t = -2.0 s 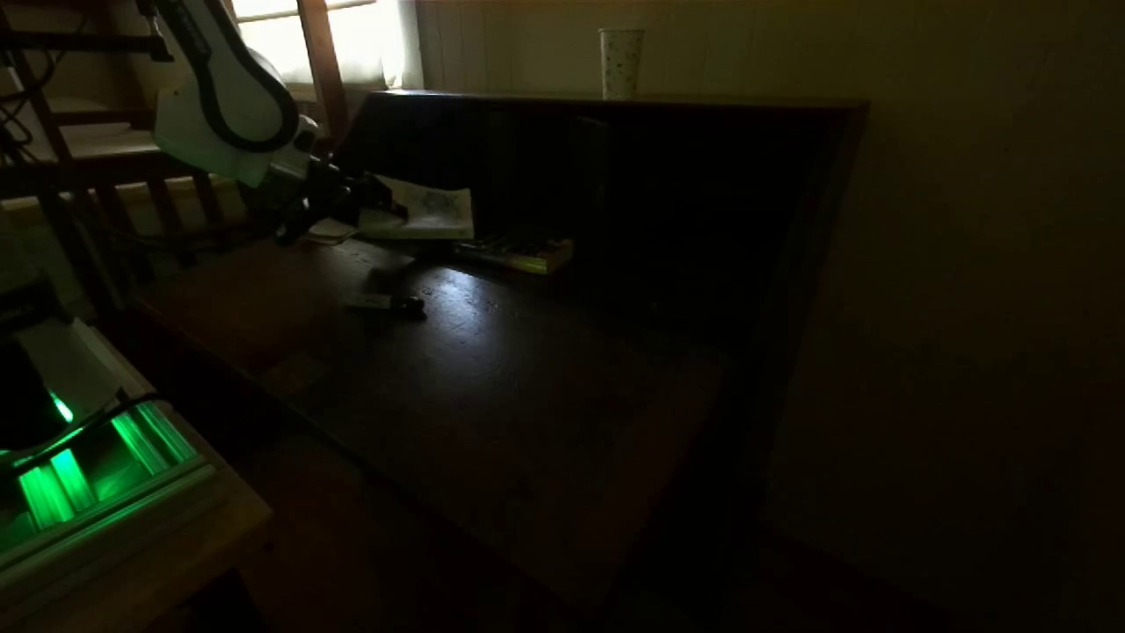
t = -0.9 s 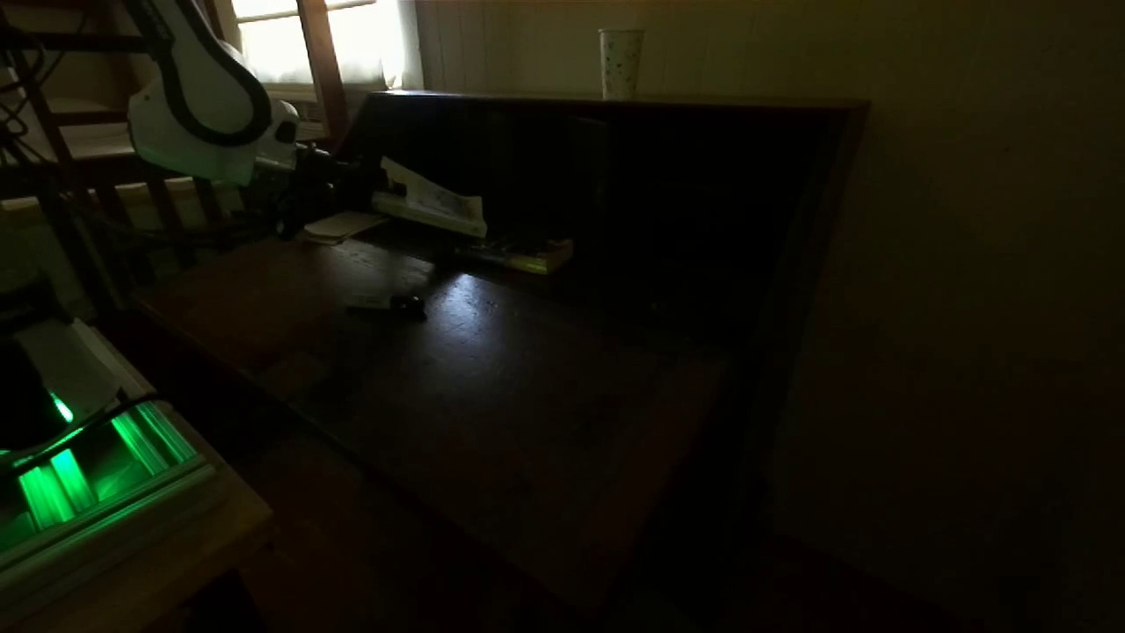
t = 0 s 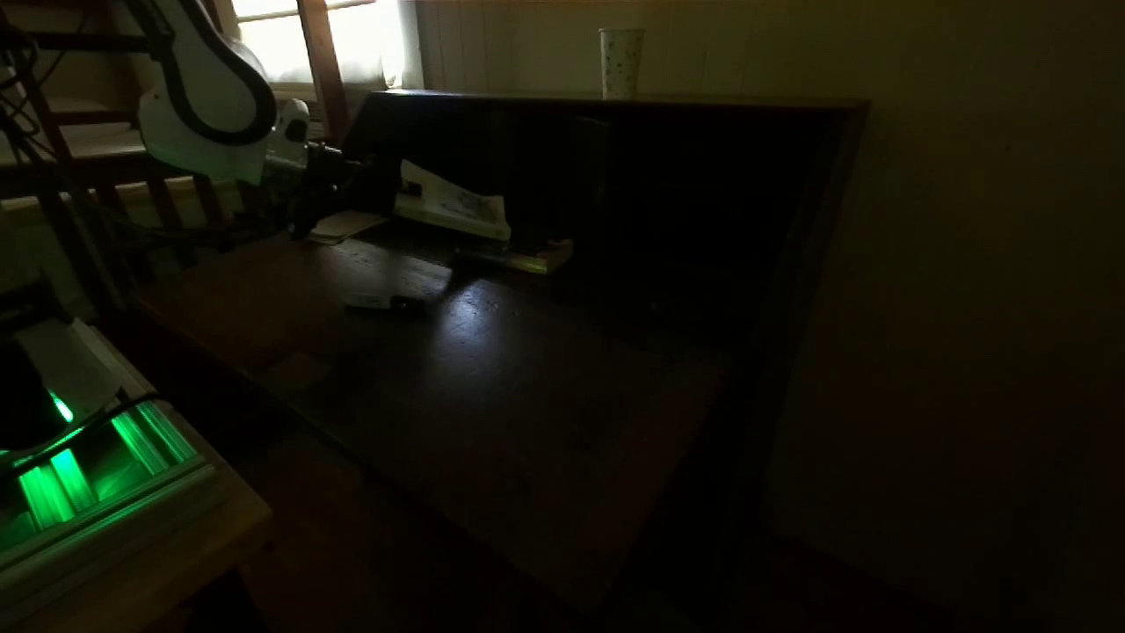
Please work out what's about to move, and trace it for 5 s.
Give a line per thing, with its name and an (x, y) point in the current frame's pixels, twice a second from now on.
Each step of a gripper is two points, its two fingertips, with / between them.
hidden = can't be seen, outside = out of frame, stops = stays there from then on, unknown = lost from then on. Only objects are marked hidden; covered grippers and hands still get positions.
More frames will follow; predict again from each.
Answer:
white paperback book: (450, 204) (457, 216) (470, 222) (484, 228) stops
gripper: (418, 192)/(410, 199) (422, 210)/(413, 217) (436, 229)/(426, 239) (458, 224)/(440, 242) (465, 234)/(437, 256) (473, 237)/(441, 258) (469, 244)/(437, 265) (467, 246)/(435, 266) (460, 230)/(431, 252) stops

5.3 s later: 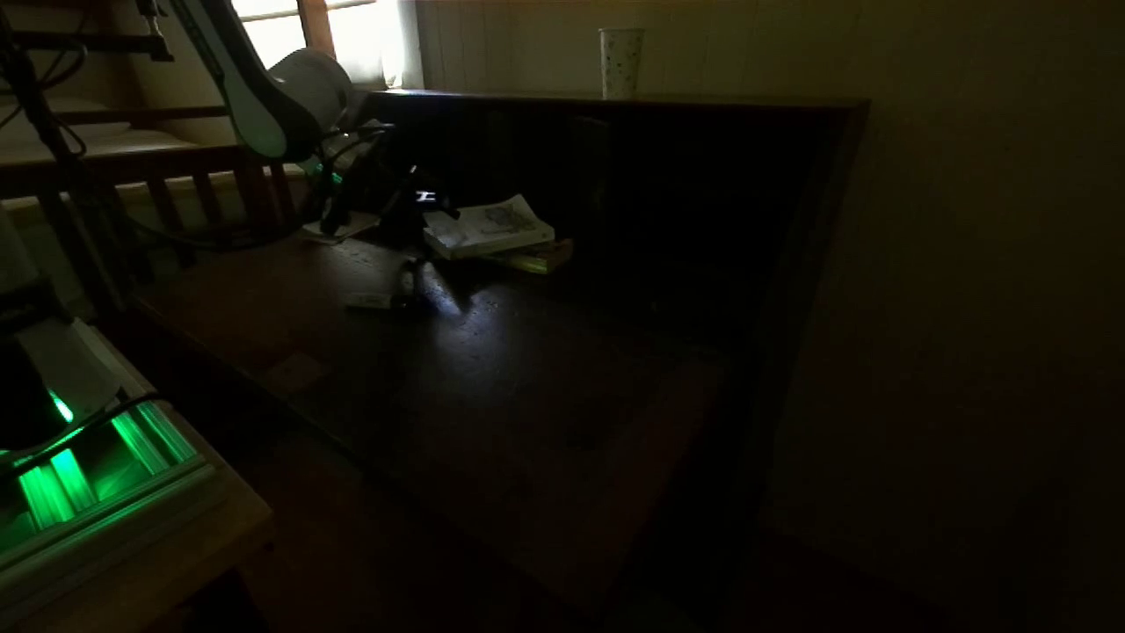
white paperback book: (490, 229) (490, 230) (490, 231) (493, 229) (501, 230) (506, 232) (503, 230) (495, 225) (494, 202) (484, 172) (480, 162)
gripper: (457, 218)/(432, 250) (461, 215)/(439, 250) (467, 214)/(447, 251) (467, 211)/(449, 250) (471, 227)/(459, 252) (477, 231)/(470, 246) (473, 229)/(468, 238) (463, 218)/(458, 226) (463, 192)/(457, 200) (457, 167)/(451, 173) (450, 149)/(444, 154)

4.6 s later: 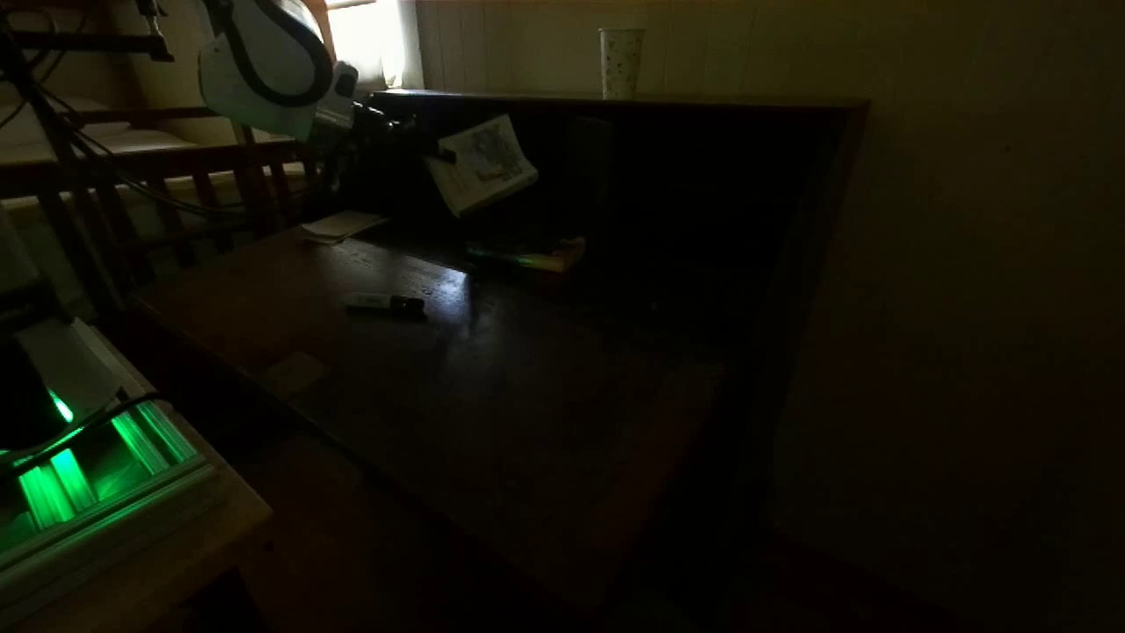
white paperback book: (482, 165) (480, 161) (478, 157) (479, 161) (471, 148) (481, 139) (473, 139) (489, 153) stops
gripper: (452, 159)/(447, 166) (450, 149)/(444, 154) (452, 151)/(446, 157) (450, 153)/(444, 156) (445, 137)/(438, 138) (458, 124)/(451, 125) (451, 120)/(442, 120) (469, 134)/(460, 135) stops

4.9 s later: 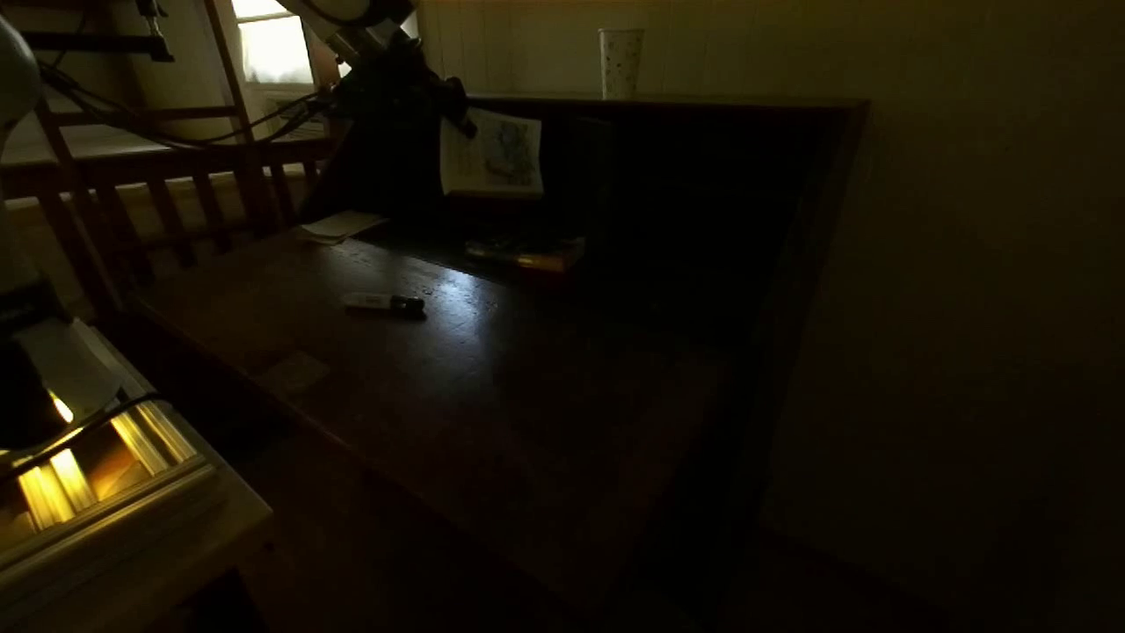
white paperback book: (490, 153) (502, 166) (519, 181) (525, 183) (532, 185) (536, 187) (536, 188) (541, 186) stops
gripper: (472, 134)/(462, 135) (484, 147)/(474, 148) (503, 164)/(493, 164) (524, 159)/(514, 159) (533, 161)/(523, 161) (534, 172)/(523, 170) (533, 174)/(523, 172) (537, 172)/(527, 171) (551, 171)/(542, 169) stops

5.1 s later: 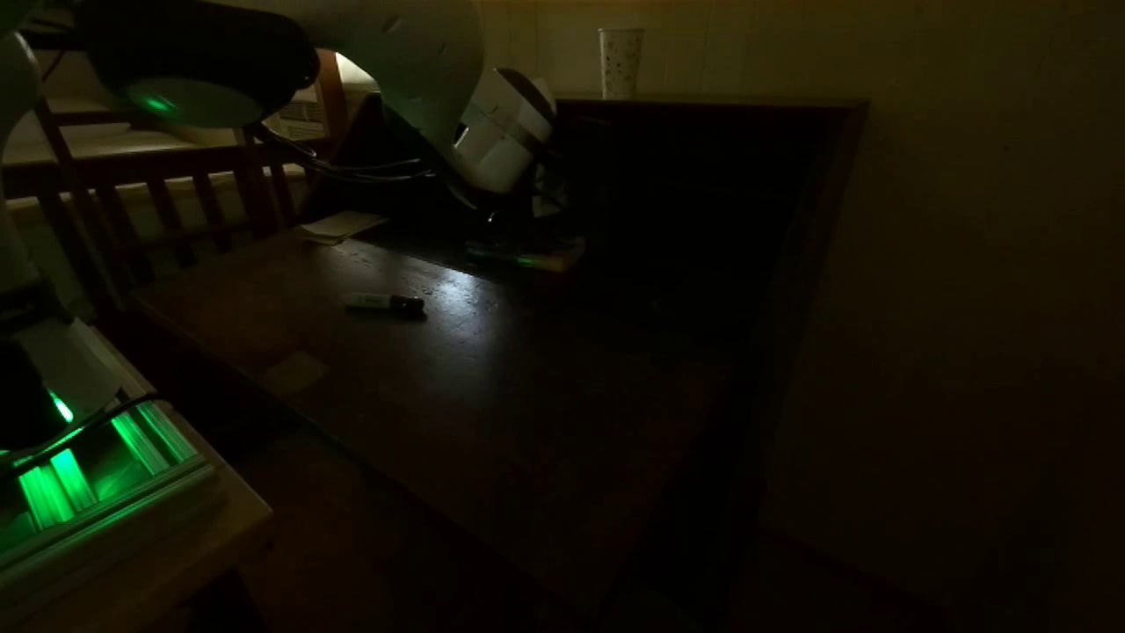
white paperback book: (547, 183) (547, 183) (547, 185) (547, 184) (547, 183) (545, 187) (543, 195) (539, 203) stops
gripper: (559, 169)/(550, 166) (558, 170)/(549, 166) (562, 170)/(553, 168) (565, 167)/(556, 163) (564, 168)/(555, 164) (564, 166)/(555, 163) (567, 166)/(557, 164) (568, 164)/(543, 155) (563, 153)/(534, 145) (574, 154)/(548, 150) (556, 152)/(528, 146)

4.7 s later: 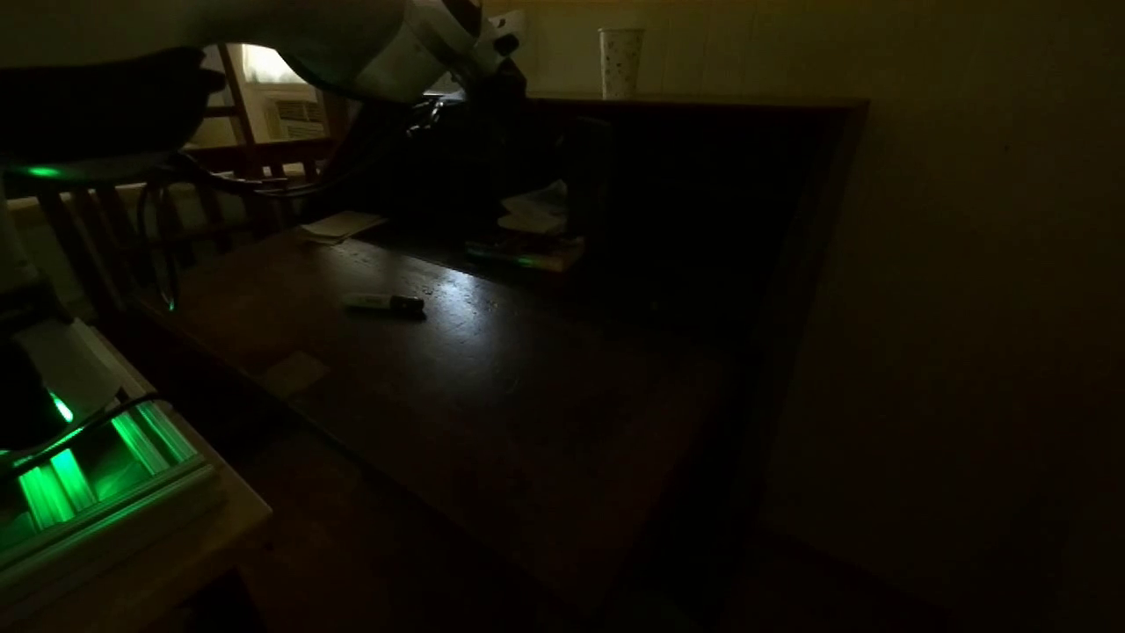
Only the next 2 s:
gripper: (567, 154)/(540, 150) (542, 147)/(511, 141) (513, 144)/(479, 138) (500, 148)/(462, 144) (502, 145)/(463, 145)

